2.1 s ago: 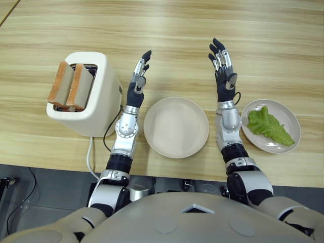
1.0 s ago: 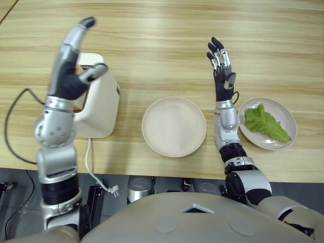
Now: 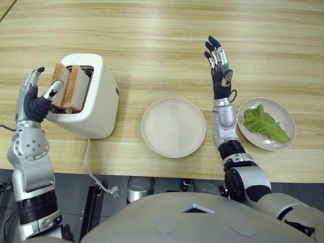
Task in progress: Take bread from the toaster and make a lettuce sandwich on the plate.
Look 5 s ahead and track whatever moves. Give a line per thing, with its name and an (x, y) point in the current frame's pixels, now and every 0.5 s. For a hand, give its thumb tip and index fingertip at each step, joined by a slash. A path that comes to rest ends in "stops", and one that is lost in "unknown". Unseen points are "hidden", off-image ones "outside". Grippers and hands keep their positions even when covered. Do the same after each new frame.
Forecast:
slice of white bread: (59, 88) (59, 88) (60, 88) (58, 87) (53, 88) (53, 86) (59, 64) (77, 29) (169, 126) (183, 132) (179, 131)
slice of white bread: (77, 90) (77, 90) (78, 90) (75, 89) (70, 89) (70, 90) (77, 89) (77, 88) (79, 87) stops
left robot hand: (62, 82)/(44, 68) (69, 87)/(52, 76) (71, 86)/(54, 76) (64, 84)/(51, 75) (59, 85)/(43, 73) (57, 88)/(41, 68) (58, 63)/(46, 46) (61, 18)/(49, 17) (171, 111)/(175, 103) (186, 120)/(188, 113) (182, 118)/(184, 110)
right robot hand: (230, 71)/(210, 36) (230, 71)/(210, 36) (229, 73)/(209, 37) (228, 74)/(209, 38) (227, 76)/(208, 39) (226, 76)/(208, 39) (223, 77)/(205, 38) (240, 72)/(226, 31) (311, 60)/(312, 12) (313, 65)/(318, 20) (297, 78)/(304, 39)

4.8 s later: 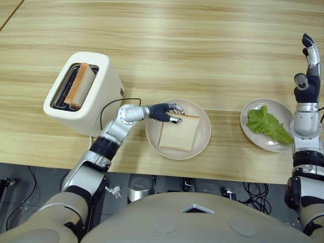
slice of white bread: (179, 132) (178, 130) (172, 112) (172, 113) stops
green lettuce leaf: (268, 125) (268, 125) (269, 126) (267, 125) (266, 124) (269, 121) (271, 120) (266, 111) (237, 95) (204, 88) (188, 100)
glossy beige dish: (270, 125) (270, 125) (270, 126) (269, 125) (268, 124) (274, 120) (279, 117) (272, 115) stops
left robot hand: (182, 121)/(184, 113) (181, 114)/(184, 105) (171, 88)/(168, 69) (170, 90)/(167, 72) (170, 92)/(167, 75) (169, 94)/(166, 77) (169, 94)/(166, 77) (169, 94)/(166, 77) (166, 92)/(163, 75) (162, 86)/(158, 70) (160, 78)/(155, 61)
right robot hand: (299, 75)/(305, 34) (294, 83)/(303, 46) (271, 111)/(284, 77) (267, 124)/(278, 92) (262, 136)/(271, 106) (265, 138)/(270, 117) (273, 133)/(271, 121) (271, 118)/(269, 107) (244, 98)/(240, 88) (213, 92)/(206, 81) (197, 103)/(189, 94)

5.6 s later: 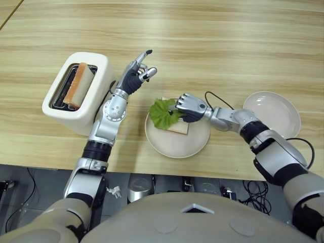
slice of white bread: (174, 116) (179, 123) (181, 123) stops
slice of white bread: (79, 87) (79, 87) (79, 87) (79, 87) (79, 87) (79, 87) (79, 87) (76, 78) (62, 41) (103, 32) (175, 104)
green lettuce leaf: (170, 114) (175, 121) (177, 121) (178, 118) stops
left robot hand: (156, 69)/(152, 51) (157, 71)/(153, 52) (156, 71)/(152, 52) (151, 67)/(146, 43) (144, 67)/(133, 18) (95, 67)/(66, 35) (87, 84)/(58, 61) (86, 82)/(62, 60) (61, 39)/(42, 23) (97, 21)/(85, 8) (177, 89)/(178, 80)
right robot hand: (179, 117)/(170, 110) (184, 124)/(175, 117) (184, 128)/(177, 111) (194, 113)/(179, 76) (198, 104)/(189, 61) (200, 104)/(193, 59) (199, 106)/(192, 61) (197, 108)/(190, 63) (195, 109)/(188, 66) (203, 99)/(202, 52) (208, 123)/(193, 71)

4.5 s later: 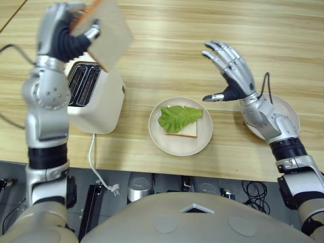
slice of white bread: (181, 121) (182, 121) (182, 122) (182, 122) (183, 123) (184, 124) (186, 124) (188, 121) (188, 120) (189, 120) (186, 114)
slice of white bread: (103, 32) (175, 104) (184, 104) (184, 108) (184, 111) (183, 114) (184, 116) (187, 112) (188, 109) (189, 109) (186, 104)
green lettuce leaf: (179, 118) (179, 119) (180, 119) (180, 119) (180, 120) (181, 121) (182, 120) (185, 117) (186, 115) (187, 115) (184, 109)
matte beige plate: (180, 127) (181, 127) (182, 128) (182, 128) (183, 128) (184, 129) (185, 129) (186, 125) (187, 124) (188, 124) (185, 118)
left robot hand: (97, 21)/(85, 8) (177, 89)/(178, 80) (187, 90)/(187, 84) (187, 95)/(186, 88) (188, 96)/(186, 90) (189, 96)/(186, 91) (189, 86)/(185, 80) (182, 56)/(180, 45) (168, 87)/(170, 78) (157, 144)/(162, 141) (158, 155)/(162, 154)
right robot hand: (203, 99)/(202, 52) (208, 123)/(193, 71) (197, 152)/(169, 116) (194, 154)/(166, 121) (193, 153)/(167, 122) (192, 150)/(169, 123) (191, 147)/(172, 122) (191, 140)/(175, 113) (202, 132)/(190, 112) (217, 145)/(211, 141) (210, 157)/(205, 155)

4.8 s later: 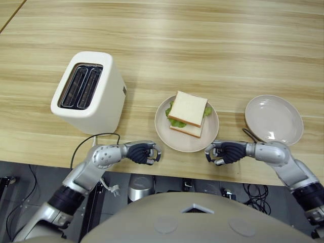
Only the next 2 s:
slice of white bread: (188, 119) (184, 107) (185, 90) (187, 81) (189, 79)
slice of white bread: (188, 109) (183, 98) (185, 79) (186, 71) (188, 68)
green lettuce leaf: (186, 114) (182, 102) (184, 85) (185, 76) (188, 74)
matte beige plate: (187, 123) (183, 110) (184, 91) (186, 82) (189, 79)
left robot hand: (154, 162)/(158, 160) (165, 145)/(167, 143) (164, 120)/(165, 119) (170, 111)/(172, 110) (161, 83)/(171, 62)
right robot hand: (214, 162)/(209, 160) (205, 150)/(200, 147) (207, 121)/(204, 120) (208, 113)/(206, 111) (235, 74)/(210, 51)

